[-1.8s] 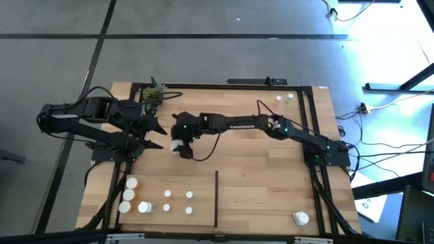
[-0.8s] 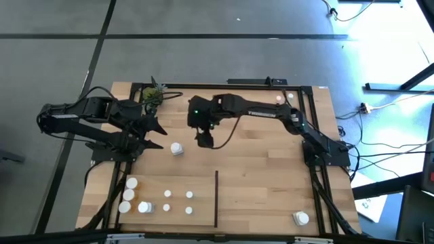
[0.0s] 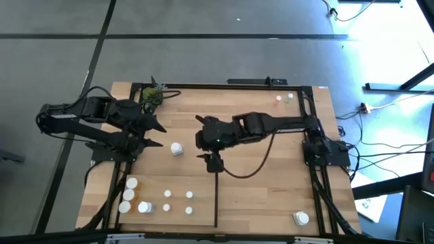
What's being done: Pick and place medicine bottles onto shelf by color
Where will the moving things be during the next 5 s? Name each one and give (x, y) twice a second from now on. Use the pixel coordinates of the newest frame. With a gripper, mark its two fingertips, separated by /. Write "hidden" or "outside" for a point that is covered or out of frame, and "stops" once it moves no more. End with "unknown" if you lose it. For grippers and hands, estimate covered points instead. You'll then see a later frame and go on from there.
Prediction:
robot's left gripper: (166, 133)/(163, 145) (166, 136)/(164, 148) (171, 143)/(172, 154) (174, 140)/(176, 151) stops

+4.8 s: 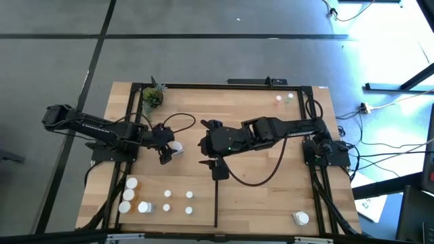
white medicine bottle: (176, 148) (176, 147) (175, 147) (171, 151) (163, 162) (151, 178) (148, 185) (148, 192) stops
robot's left gripper: (175, 141)/(177, 151) (175, 141)/(177, 150) (175, 143)/(177, 149) (171, 145)/(172, 152) (163, 157)/(163, 164) (151, 171)/(150, 178) (149, 180)/(148, 187) (148, 188)/(147, 195) stops

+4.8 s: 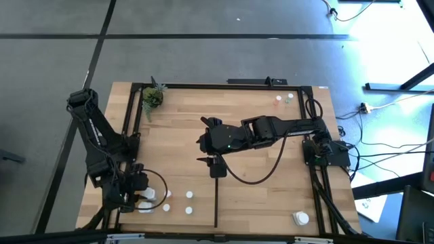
robot's left gripper: (148, 189)/(147, 198) (149, 189)/(147, 198) (149, 189)/(147, 198) (149, 189)/(147, 198) (149, 187)/(146, 196) (149, 187)/(146, 196) (149, 187)/(146, 197) (149, 186)/(146, 196) (149, 183)/(146, 197) (149, 181)/(143, 196) (152, 172)/(146, 187)
robot's right gripper: (198, 158)/(197, 143) (198, 158)/(197, 143) (198, 158)/(197, 143) (199, 161)/(197, 146) (200, 167)/(197, 152) stops

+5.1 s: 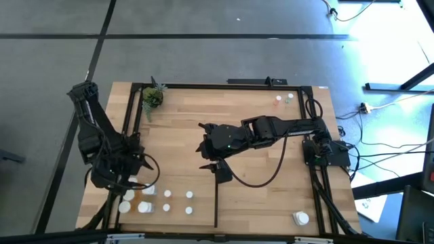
robot's left gripper: (153, 170)/(147, 186) (164, 150)/(163, 165) (173, 136)/(173, 151) (174, 136)/(174, 150) (174, 136)/(174, 150) (174, 136)/(174, 150) (173, 134)/(173, 149) (173, 117)/(177, 131) (171, 109)/(177, 122) stops
robot's right gripper: (200, 167)/(197, 152) (200, 167)/(197, 152) (200, 167)/(197, 152) (206, 155)/(207, 141) (232, 131)/(240, 121) (230, 119)/(240, 111) (244, 101)/(255, 97) (271, 101)/(280, 95) (274, 101)/(282, 96) stops

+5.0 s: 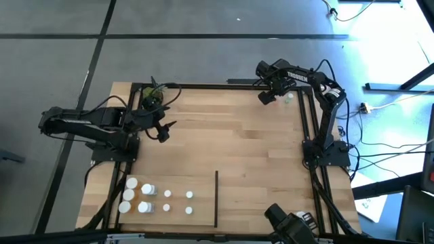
robot's right gripper: (275, 101)/(282, 97) (276, 104)/(283, 100) (275, 103)/(281, 99) (276, 102)/(279, 100) (264, 107)/(267, 105) (231, 119)/(233, 115) (222, 135)/(223, 131) (224, 137)/(225, 133) (223, 137)/(224, 134) (228, 140)/(230, 137) (230, 140)/(232, 137)

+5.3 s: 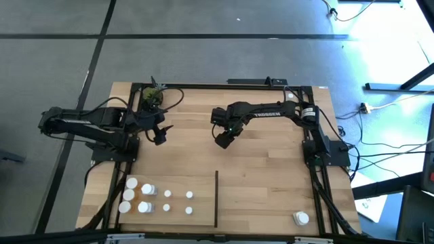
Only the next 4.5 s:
robot's left gripper: (168, 112)/(173, 125) (168, 112)/(173, 125) (168, 112)/(173, 125) (171, 117)/(175, 131) (189, 127)/(192, 140) (208, 131)/(209, 144) (222, 135)/(222, 148) (227, 129)/(224, 142) (229, 129)/(226, 141) (230, 129)/(228, 141)
robot's right gripper: (230, 140)/(232, 137) (227, 140)/(230, 136) (225, 138)/(229, 134) (225, 124)/(229, 119) (222, 118)/(226, 112) (225, 117)/(229, 110) (225, 117)/(229, 110) (227, 118)/(230, 111) (233, 111)/(236, 104) (233, 111)/(236, 104)

